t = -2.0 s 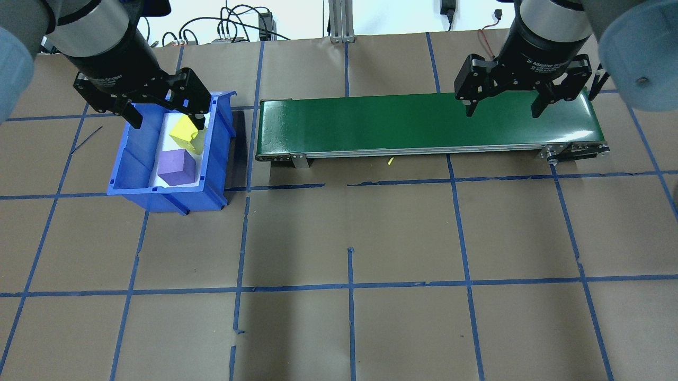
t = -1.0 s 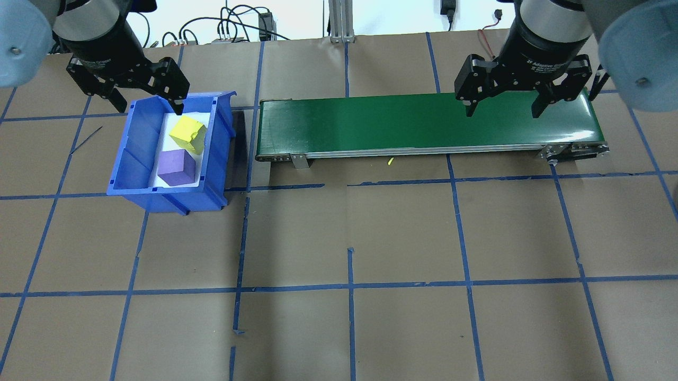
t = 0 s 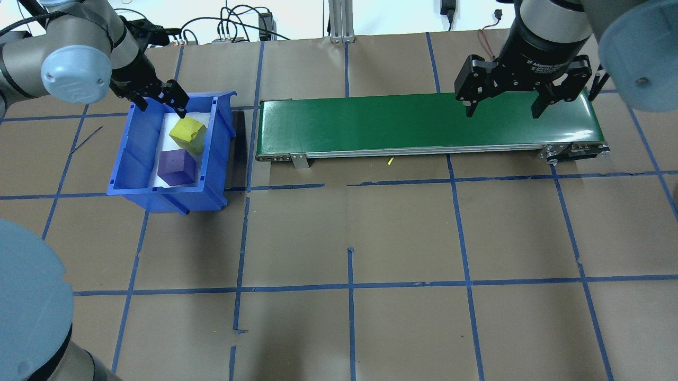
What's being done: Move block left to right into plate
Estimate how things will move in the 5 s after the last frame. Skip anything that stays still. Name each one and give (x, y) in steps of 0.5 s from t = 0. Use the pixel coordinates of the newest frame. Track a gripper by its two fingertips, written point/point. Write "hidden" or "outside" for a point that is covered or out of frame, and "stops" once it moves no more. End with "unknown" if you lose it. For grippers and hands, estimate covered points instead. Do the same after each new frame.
yellow block: (189, 134) (189, 134) (189, 134) (189, 132) (189, 126) (189, 108) (214, 96) (267, 110) (284, 121) (297, 125) (310, 125)
robot's left gripper: (146, 107)/(182, 114) (157, 119)/(190, 127) (165, 129)/(196, 137) (178, 138)/(192, 141) (178, 130)/(186, 133) (170, 109)/(179, 111) (203, 98)/(214, 97) (261, 112)/(273, 110) (266, 121)/(297, 119) (261, 114)/(299, 111) (213, 98)/(255, 95)

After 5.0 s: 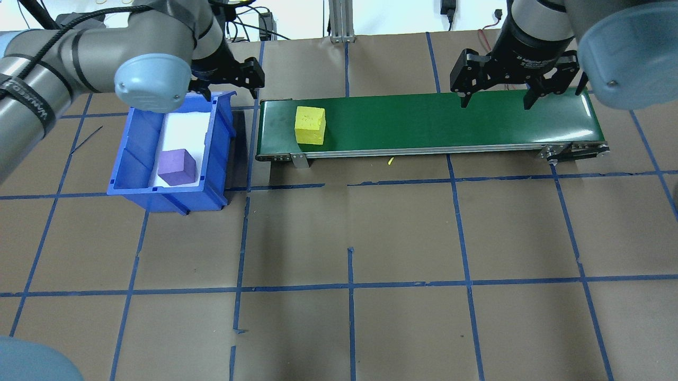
yellow block: (310, 125) (323, 125) (338, 124) (351, 123) (364, 123) (378, 122) (392, 121) (406, 120) (419, 120) (433, 120) (447, 119)
purple block: (177, 167) (177, 167) (177, 167) (177, 167) (176, 165) (178, 134) (216, 111) (257, 105) (275, 112) (291, 117) (304, 119)
robot's left gripper: (213, 98)/(255, 95) (154, 128)/(195, 121) (152, 152)/(190, 144) (167, 168)/(189, 164) (172, 163)/(182, 162) (172, 136)/(182, 135) (210, 100)/(221, 99) (259, 101)/(272, 101) (267, 109)/(292, 108) (265, 113)/(302, 110) (239, 104)/(281, 102)
robot's right gripper: (465, 103)/(524, 105) (451, 110)/(501, 114) (455, 110)/(502, 113) (507, 102)/(548, 105) (538, 109)/(574, 114) (534, 113)/(569, 119) (530, 114)/(564, 121) (530, 109)/(564, 117) (529, 97)/(561, 108) (519, 100)/(550, 113) (515, 101)/(546, 113)

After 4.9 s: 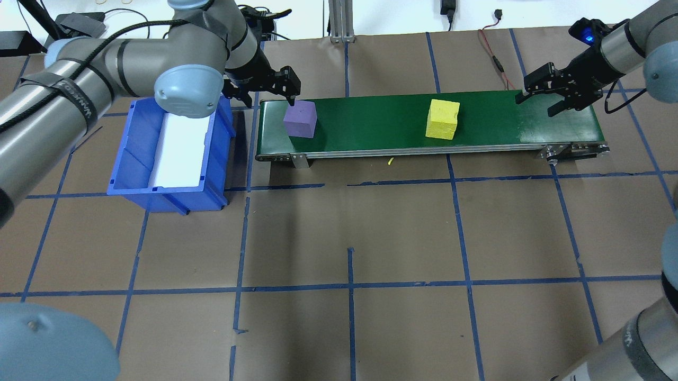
yellow block: (443, 120) (456, 118) (470, 117) (485, 117) (496, 117) (503, 116) (508, 116) (539, 116) (636, 147) hidden hidden
purple block: (300, 119) (313, 118) (327, 117) (341, 117) (355, 116) (370, 115) (385, 115) (398, 114) (412, 114) (425, 113) (440, 113)
robot's left gripper: (252, 104)/(291, 103) (188, 108)/(235, 107) (130, 125)/(186, 125) (138, 131)/(193, 131) (154, 138)/(206, 140) (158, 133)/(211, 136) (143, 131)/(197, 133) stops
robot's right gripper: (517, 101)/(547, 113) (495, 97)/(526, 110) (484, 97)/(515, 110) (484, 98)/(515, 111) (482, 103)/(513, 116) (487, 111)/(508, 119) (502, 117)/(511, 119) (529, 115)/(538, 118) (632, 147)/(642, 148) outside outside

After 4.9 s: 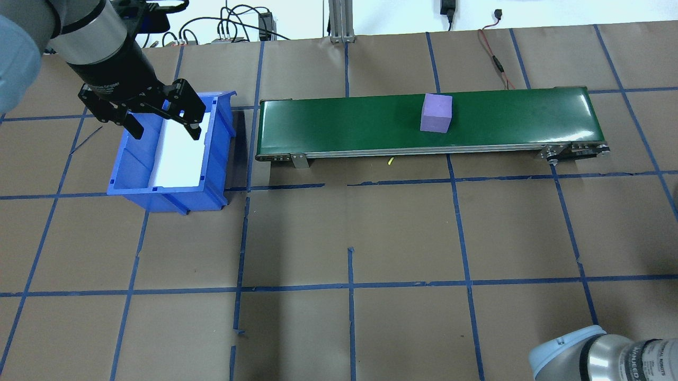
purple block: (436, 113) (449, 112) (462, 112) (475, 111) (489, 111) (503, 110) (516, 109) (530, 109) (539, 110) (544, 109) (567, 110)
robot's left gripper: (141, 134)/(196, 136) (139, 129)/(194, 131) (140, 127)/(195, 128) (137, 127)/(192, 129) (128, 132)/(185, 136) (127, 138)/(185, 142) (129, 139)/(187, 144) (128, 132)/(186, 136) stops
robot's right gripper: outside outside outside outside outside (599, 114)/(639, 120) (544, 98)/(579, 108) (528, 97)/(560, 110) (522, 100)/(551, 113) (525, 107)/(540, 113) (548, 105)/(560, 108)

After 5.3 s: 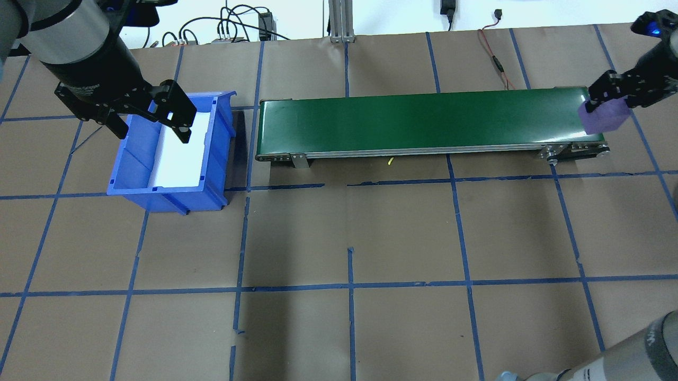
robot's right gripper: (592, 112)/(606, 114) outside outside outside outside outside outside outside (591, 15)/(670, 8) (492, 50)/(563, 51) (474, 89)/(539, 90)

